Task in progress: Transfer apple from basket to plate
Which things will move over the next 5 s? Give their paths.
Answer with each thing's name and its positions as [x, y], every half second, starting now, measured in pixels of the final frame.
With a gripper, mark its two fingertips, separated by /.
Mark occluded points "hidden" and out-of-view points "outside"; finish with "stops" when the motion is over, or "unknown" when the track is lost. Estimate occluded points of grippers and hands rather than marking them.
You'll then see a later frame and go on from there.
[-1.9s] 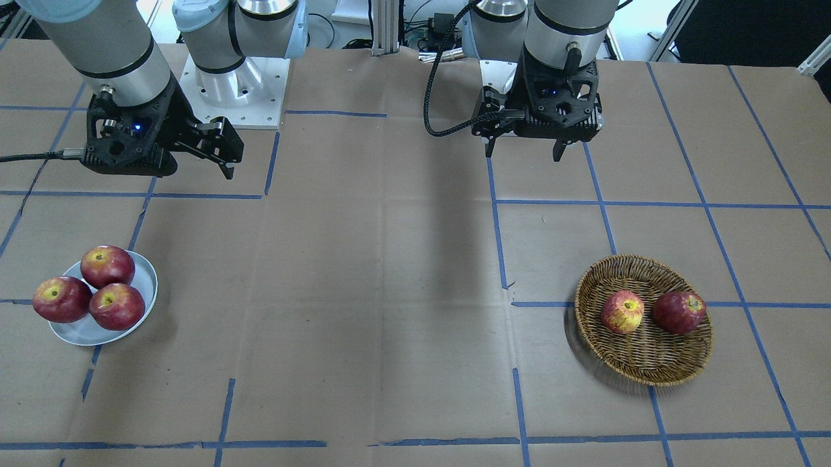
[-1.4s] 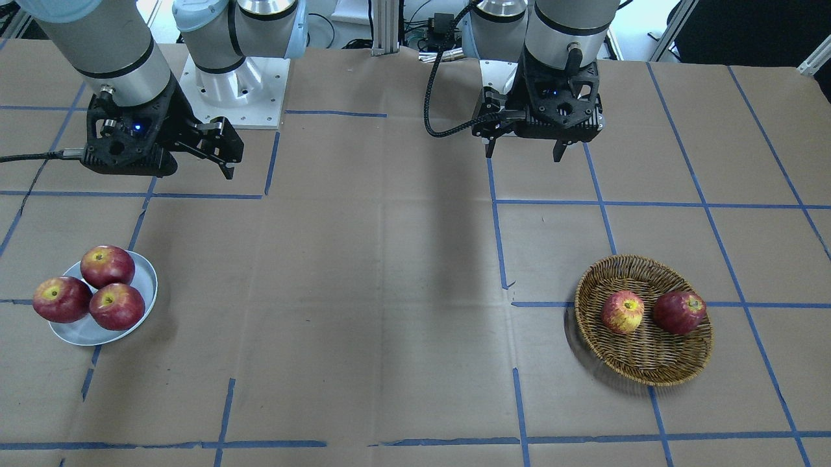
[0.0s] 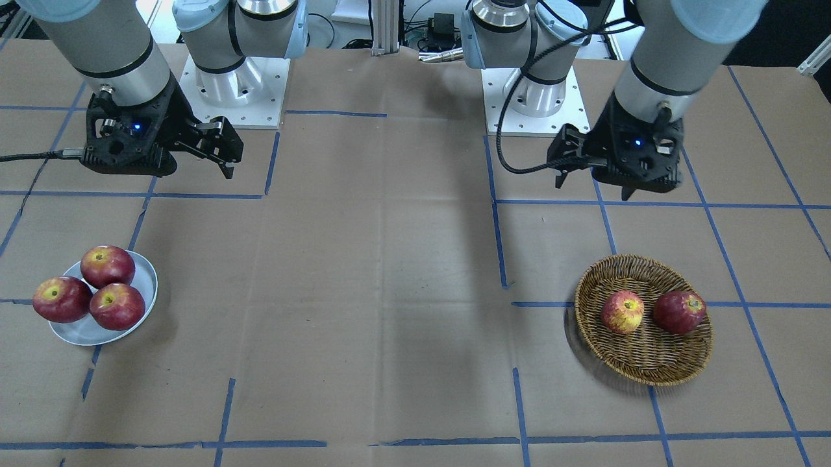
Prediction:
red-yellow apple: [623, 311] [623, 311] [623, 312] [623, 313] [623, 314] [612, 312] [543, 308] [445, 301] [393, 300] [382, 305] [379, 306]
robot's left gripper: [618, 195]/[559, 184] [653, 268]/[599, 252] [649, 313]/[601, 296] [640, 318]/[595, 301] [635, 318]/[603, 306] [637, 316]/[610, 308] [560, 305]/[531, 302] [439, 296]/[411, 296] [402, 295]/[375, 296] [397, 301]/[370, 301] [393, 306]/[367, 306]

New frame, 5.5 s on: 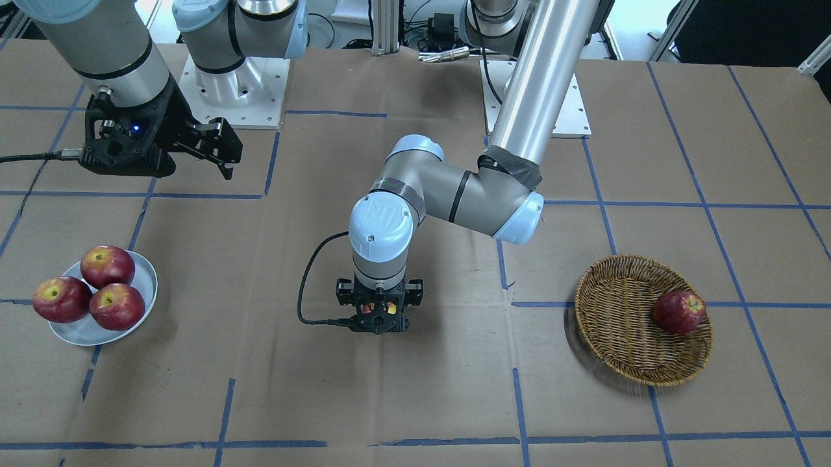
red-yellow apple: [379, 306] [379, 306] [379, 306] [379, 306] [379, 306] [379, 306] hidden hidden hidden [308, 295] [212, 285]
robot's left gripper: [396, 307]/[363, 306] [410, 299]/[360, 298] [484, 239]/[428, 236] [554, 162]/[494, 158] [567, 133]/[505, 128] stops
robot's right gripper: [228, 174]/[166, 173] [228, 174]/[166, 172] [229, 174]/[166, 173] [254, 198]/[192, 196] [359, 243]/[303, 239] [397, 282]/[346, 277] [405, 307]/[358, 303] [406, 315]/[362, 312] [395, 313]/[366, 311] [322, 302]/[289, 301] [186, 292]/[150, 295]

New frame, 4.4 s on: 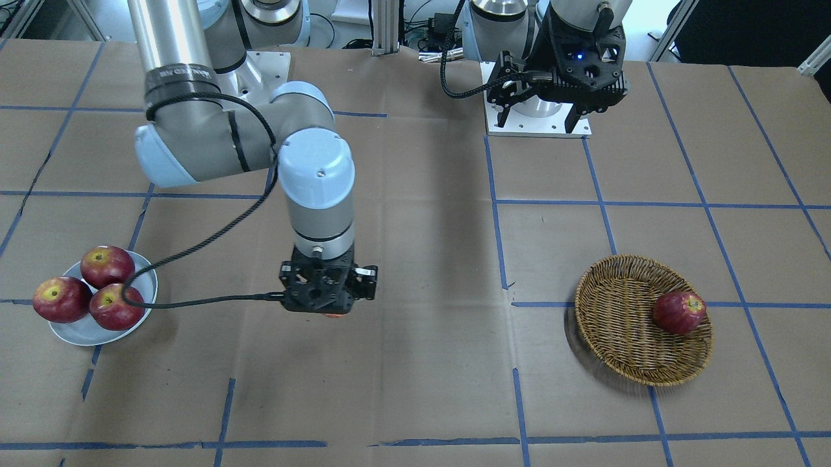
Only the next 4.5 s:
red-yellow apple: [332, 297] [236, 287] [139, 277] [69, 271] [74, 274] stops
robot's right gripper: [351, 304]/[320, 302] [219, 296]/[182, 297] [116, 283]/[81, 288] [98, 278]/[65, 284] [104, 282]/[72, 288] [104, 284]/[67, 290] [98, 282]/[40, 291] [95, 279]/[29, 290] [174, 216]/[109, 219] [228, 184]/[163, 181]

